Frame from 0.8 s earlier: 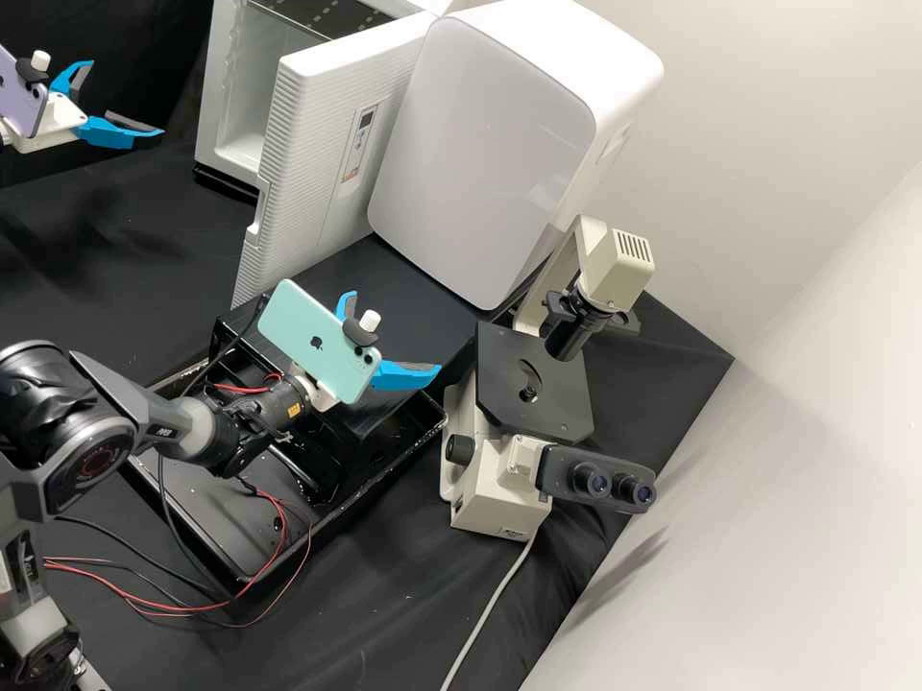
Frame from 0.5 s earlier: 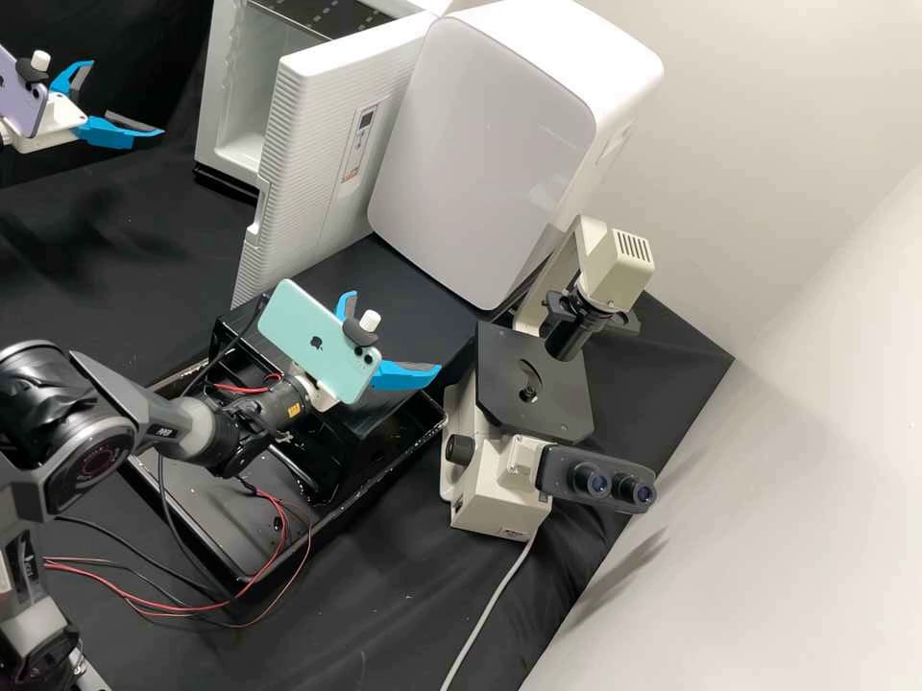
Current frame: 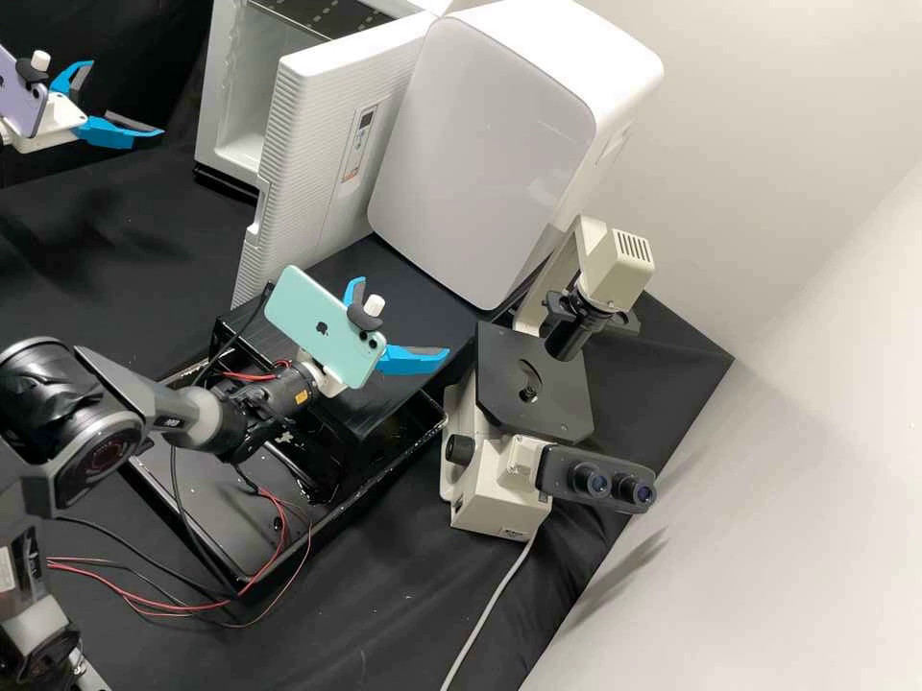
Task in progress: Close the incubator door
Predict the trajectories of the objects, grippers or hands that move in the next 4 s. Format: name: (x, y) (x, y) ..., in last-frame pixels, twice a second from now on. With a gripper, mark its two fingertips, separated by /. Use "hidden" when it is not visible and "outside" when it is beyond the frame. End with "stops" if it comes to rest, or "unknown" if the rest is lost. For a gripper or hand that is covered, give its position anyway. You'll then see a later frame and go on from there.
white ribbed incubator door: (329, 158) (329, 158) (329, 158) (323, 151) (317, 145) (299, 127) (292, 109) (297, 99) (297, 99)
robot's right gripper: (431, 337)/(392, 302) (465, 264)/(424, 236) (484, 206)/(442, 183) (453, 147)/(408, 129) (427, 137)/(380, 121) (402, 89)/(353, 77) (355, 42)/(303, 36) (346, 63)/(293, 54) (377, 121)/(258, 83)

